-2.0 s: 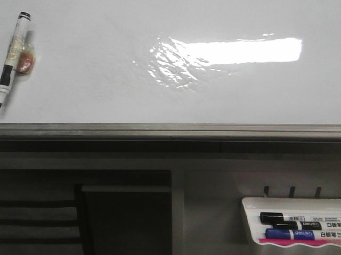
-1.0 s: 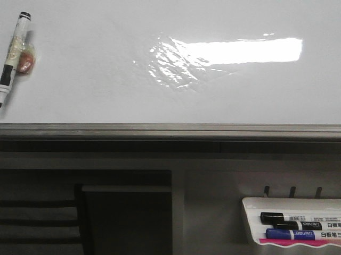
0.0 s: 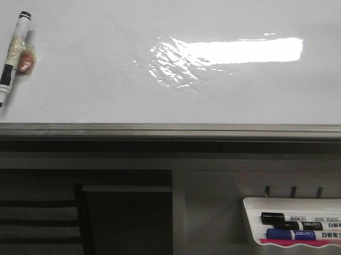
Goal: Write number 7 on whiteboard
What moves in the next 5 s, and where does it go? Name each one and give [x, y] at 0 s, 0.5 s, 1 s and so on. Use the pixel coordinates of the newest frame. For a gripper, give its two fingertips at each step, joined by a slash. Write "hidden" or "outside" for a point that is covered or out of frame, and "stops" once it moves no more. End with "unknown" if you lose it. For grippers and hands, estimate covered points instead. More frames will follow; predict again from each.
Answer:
white marker with taped red magnet: [14, 58] [14, 58] [14, 58] [14, 58] [14, 58] [14, 58] [14, 58] [22, 56] [68, 50] [114, 44] [151, 38]
left gripper: outside outside outside outside outside [6, 82]/[5, 59] [27, 79]/[12, 59] [29, 76]/[18, 63] [64, 76]/[58, 55] [99, 77]/[97, 48] [128, 75]/[129, 40]

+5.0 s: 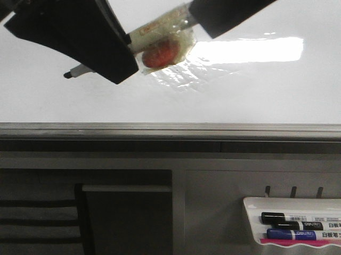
white marker with taped red magnet: [151, 38] [151, 38] [151, 36] [210, 21] [269, 6] [257, 10] [225, 39] [222, 54] [248, 62] [245, 95] [249, 63]
right gripper: [204, 28]/[202, 10] [178, 38]/[184, 20] [176, 36]/[184, 24] outside outside [248, 8]/[263, 16] [232, 33]/[247, 40] [223, 50]/[238, 57] [253, 55]/[269, 62] [252, 88]/[268, 92] [266, 55]/[278, 54]

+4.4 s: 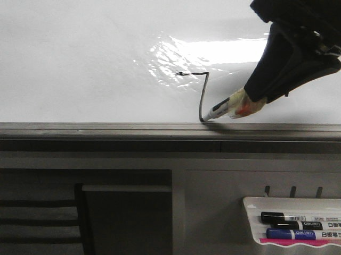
white marker with taped red magnet: [244, 101] [248, 70] [252, 38] [254, 25] [254, 25] [194, 28] [97, 39] [0, 50] [0, 61] stops
left gripper: outside outside [237, 99]/[226, 16] [235, 75]/[230, 31] [234, 74]/[232, 32] outside outside outside [0, 88]/[3, 52] [4, 90]/[4, 53] [0, 93]/[1, 71]
right gripper: [249, 95]/[266, 100] [263, 62]/[276, 62] [277, 29]/[286, 23] [282, 16]/[290, 8] [282, 15]/[290, 7] outside outside outside outside outside outside

